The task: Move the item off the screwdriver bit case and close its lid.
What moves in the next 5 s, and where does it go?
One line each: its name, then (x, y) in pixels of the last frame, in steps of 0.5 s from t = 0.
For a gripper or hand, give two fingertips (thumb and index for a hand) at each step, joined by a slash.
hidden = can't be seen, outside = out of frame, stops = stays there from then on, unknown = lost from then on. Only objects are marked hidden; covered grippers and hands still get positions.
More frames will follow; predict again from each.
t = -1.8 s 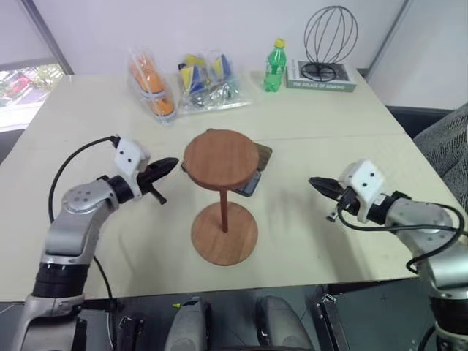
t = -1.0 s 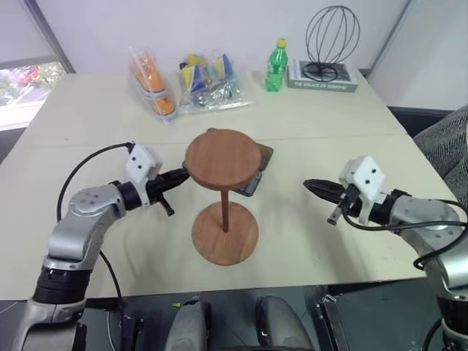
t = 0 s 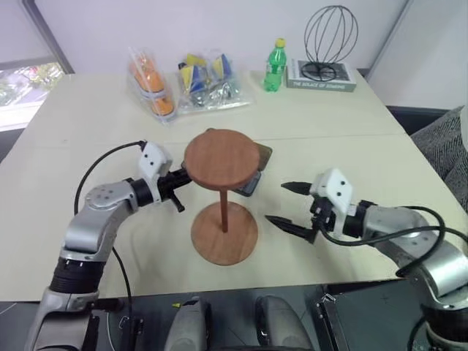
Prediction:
wooden stand with round top and base: (224, 195) (224, 195) (224, 193) (247, 187) (306, 177) (352, 165) (399, 152) (427, 145) stops
left gripper: (197, 171)/(197, 173) (196, 171)/(197, 173) (196, 171)/(196, 174) (196, 172)/(196, 174) (197, 172)/(198, 174) (200, 172)/(201, 174) (202, 172)/(203, 174) (204, 172)/(205, 174) (206, 170)/(207, 173) (208, 169)/(209, 171) (201, 166)/(201, 168)
right gripper: (281, 185)/(265, 216) (246, 181)/(231, 216) (223, 184)/(215, 207) (235, 185)/(232, 193) (291, 173)/(288, 180) (348, 155)/(343, 160) (405, 136)/(398, 140) (439, 126)/(415, 132) (412, 137)/(378, 141) (386, 148)/(340, 151) (327, 135)/(295, 145)

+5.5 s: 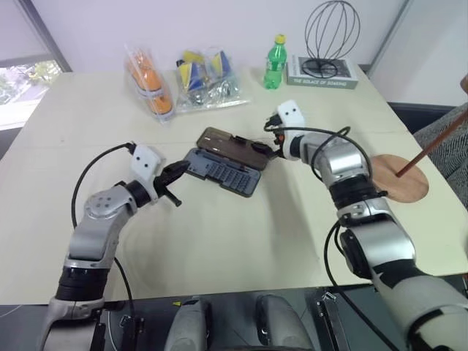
screwdriver bit case with brown lid: (227, 162) (227, 162) (225, 163) (220, 160) (213, 163) (211, 165) (211, 165) (211, 171) (212, 182) (214, 202) (212, 212)
right gripper: (266, 123)/(251, 144) (260, 133)/(247, 151) (261, 144)/(256, 154) (261, 149)/(259, 154) (252, 162)/(249, 167) (248, 148)/(239, 164) (248, 146)/(238, 167) (248, 156)/(242, 170) (248, 162)/(246, 168) (241, 166)/(240, 169) (231, 171)/(231, 173)

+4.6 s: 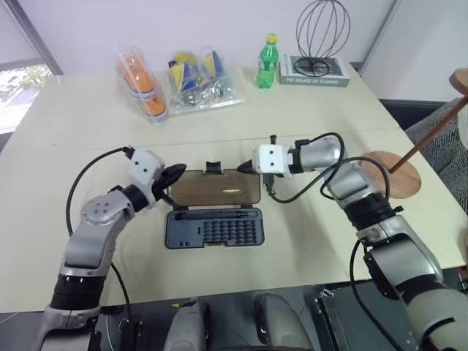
left gripper: (186, 165)/(186, 167) (187, 163)/(188, 165) (187, 164)/(187, 166) (189, 162)/(189, 165) (189, 184)/(189, 186) (189, 206)/(189, 208) (188, 224)/(189, 227) (187, 220)/(188, 223) (191, 219)/(191, 222) stops
right gripper: (238, 167)/(237, 170) (231, 171)/(230, 173) (233, 170)/(233, 173) (231, 165)/(237, 179) (234, 155)/(235, 176) (237, 145)/(233, 171) (241, 141)/(232, 172) (239, 155)/(231, 183) (237, 168)/(232, 184) (234, 174)/(234, 179) (237, 169)/(232, 185)

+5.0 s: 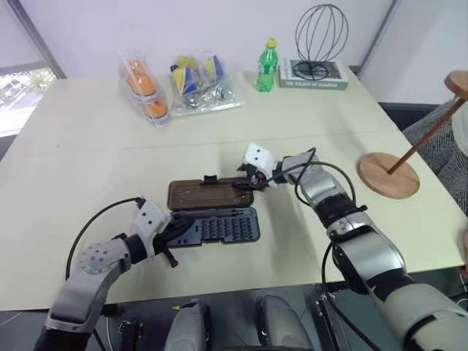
screwdriver bit case with brown lid: (211, 212) (211, 212) (207, 206) (206, 200) (206, 195) (203, 196) (204, 197) (204, 199) (206, 200) (205, 208) (206, 216)
left gripper: (194, 219)/(195, 221) (193, 218)/(194, 220) (191, 209)/(191, 211) (195, 198)/(196, 200) (200, 188)/(201, 190) (201, 112)/(202, 115) (159, 151)/(159, 154) (173, 165)/(171, 169) (174, 167)/(172, 172) (172, 180)/(172, 183) (160, 195)/(160, 198)
right gripper: (237, 169)/(232, 186) (235, 173)/(234, 181) (236, 173)/(236, 177) (236, 167)/(236, 171) (236, 161)/(236, 164) (233, 162)/(233, 165) (233, 163)/(233, 166) (232, 163)/(232, 166) (245, 149)/(241, 185) (282, 154)/(275, 189) (271, 152)/(258, 180)

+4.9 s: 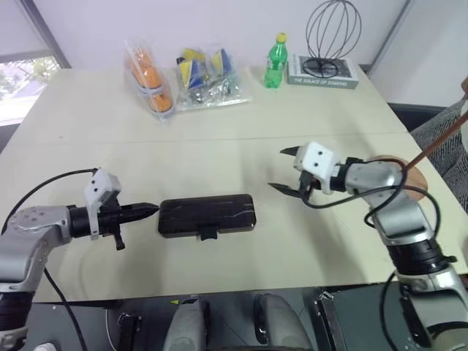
left gripper: (159, 207)/(159, 209) (170, 163)/(170, 165) (190, 173)/(190, 175) (198, 180)/(198, 182) (200, 186)/(200, 188) (203, 191)/(203, 193) (205, 194)/(205, 196) (208, 196)/(207, 198) (206, 198)/(206, 200) (201, 200)/(201, 202) (196, 202)/(196, 204)
right gripper: (280, 151)/(268, 184) (236, 168)/(226, 180) (211, 225)/(209, 229) (204, 240)/(204, 243) (202, 236)/(201, 239) (200, 233)/(199, 235) (199, 230)/(198, 233) (200, 231)/(200, 234) (200, 232)/(200, 235) (198, 233)/(198, 236) (197, 234)/(196, 237)
human hand: outside outside outside outside outside (423, 94)/(417, 99) (409, 98)/(401, 102) (396, 104)/(388, 104) (396, 113)/(388, 111) (402, 118)/(396, 120) (408, 124)/(404, 128)

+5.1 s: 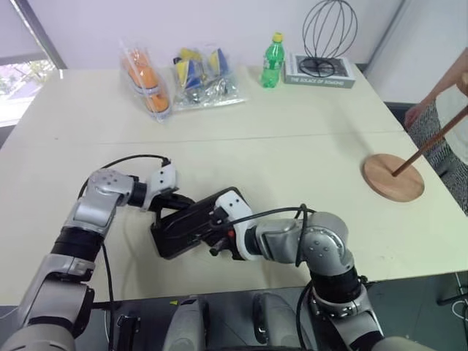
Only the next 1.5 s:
left gripper: (195, 203)/(195, 205) (206, 199)/(205, 201) (219, 194)/(218, 196) (214, 174)/(214, 176)
right gripper: (197, 234)/(196, 237) (194, 229)/(193, 232) (188, 216)/(187, 219) (207, 211)/(206, 214)

